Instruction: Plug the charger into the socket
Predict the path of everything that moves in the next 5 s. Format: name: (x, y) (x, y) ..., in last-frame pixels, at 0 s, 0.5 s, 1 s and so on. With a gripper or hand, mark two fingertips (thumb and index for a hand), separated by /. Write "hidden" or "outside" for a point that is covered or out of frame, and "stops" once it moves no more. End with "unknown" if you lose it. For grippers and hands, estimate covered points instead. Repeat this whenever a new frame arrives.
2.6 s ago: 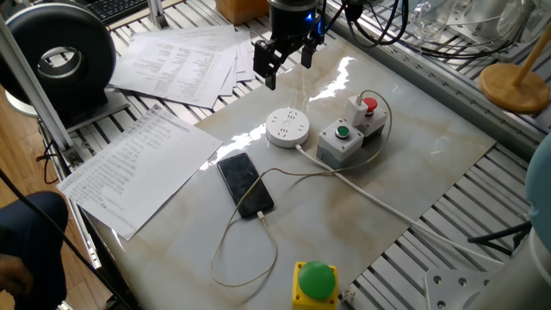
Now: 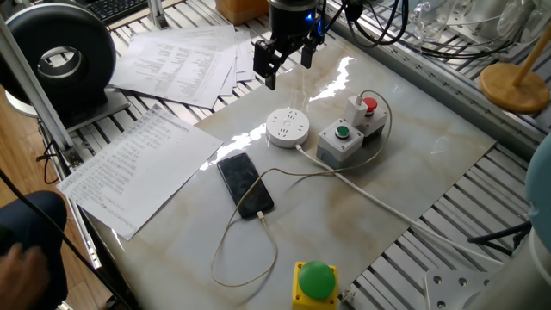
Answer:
human hand: (17, 246)/(37, 251) (25, 276)/(30, 288) (26, 276)/(29, 289) (27, 277)/(30, 290) (27, 277)/(30, 290) (27, 277)/(30, 290) (27, 277)/(30, 290) (24, 277)/(27, 291) (10, 276)/(14, 293) outside outside
gripper: (271, 87)/(303, 69) (271, 87)/(303, 69) (275, 86)/(299, 72) (289, 75)/(289, 74) (295, 70)/(295, 70) (313, 71)/(313, 71) (321, 72)/(322, 72) (306, 77)/(306, 77) (299, 77)/(303, 76) (296, 81)/(318, 72) (320, 87)/(337, 77)

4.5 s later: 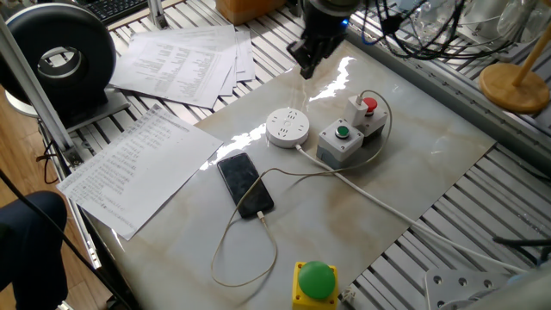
gripper: (295, 81)/(317, 72) (319, 87)/(337, 77) (338, 95)/(352, 84) (343, 99)/(355, 88) (342, 101)/(354, 91) (341, 102)/(353, 92) (341, 103)/(353, 93) (340, 105)/(352, 95) (340, 106)/(352, 97) stops

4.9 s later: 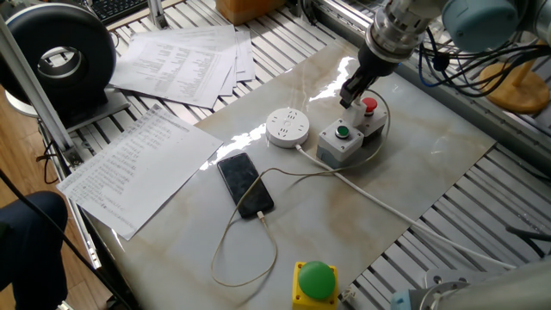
white charger plug: (353, 113) (353, 113) (352, 110) (347, 94) (327, 81) (315, 83) (303, 93) (296, 99) (290, 101) (282, 101) (279, 104)
gripper: (341, 106)/(349, 100) (343, 104)/(347, 102) (343, 100)/(343, 100) (337, 83)/(337, 83) (317, 71)/(317, 70) (292, 81)/(293, 81) (286, 90)/(286, 90) (283, 94)/(283, 94) (277, 93)/(277, 92) (267, 92)/(267, 92) (268, 99)/(268, 98)

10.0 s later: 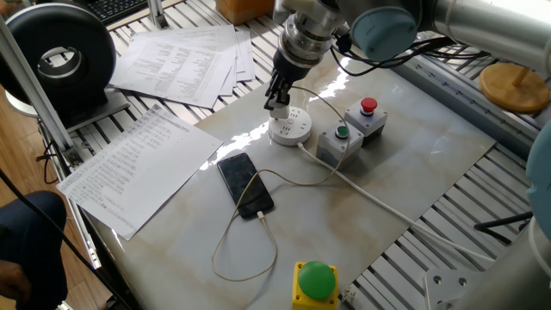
gripper: (270, 105)/(270, 104) (271, 104)/(271, 103) (273, 103)/(273, 103) (273, 103)/(273, 103) (271, 102)/(271, 102) (270, 103)/(271, 102) (272, 103)/(272, 103) (276, 104)/(276, 103) (280, 105)/(280, 105) (282, 106)/(282, 106) (279, 102)/(279, 102)

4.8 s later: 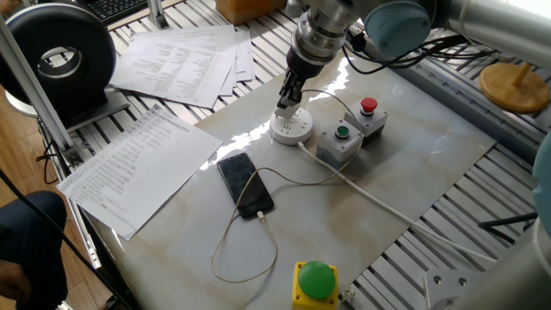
white charger plug: (287, 108) (292, 109) (297, 109) (296, 107) (297, 106) (299, 107) (303, 109) (309, 112) (311, 116) stops
gripper: (280, 102)/(280, 102) (278, 102)/(278, 102) (289, 104)/(289, 104) (286, 101)/(286, 101) (290, 101)/(290, 101) (290, 102)/(290, 101) (296, 101)/(296, 101) (300, 109)/(300, 109) (303, 112)/(303, 112) stops

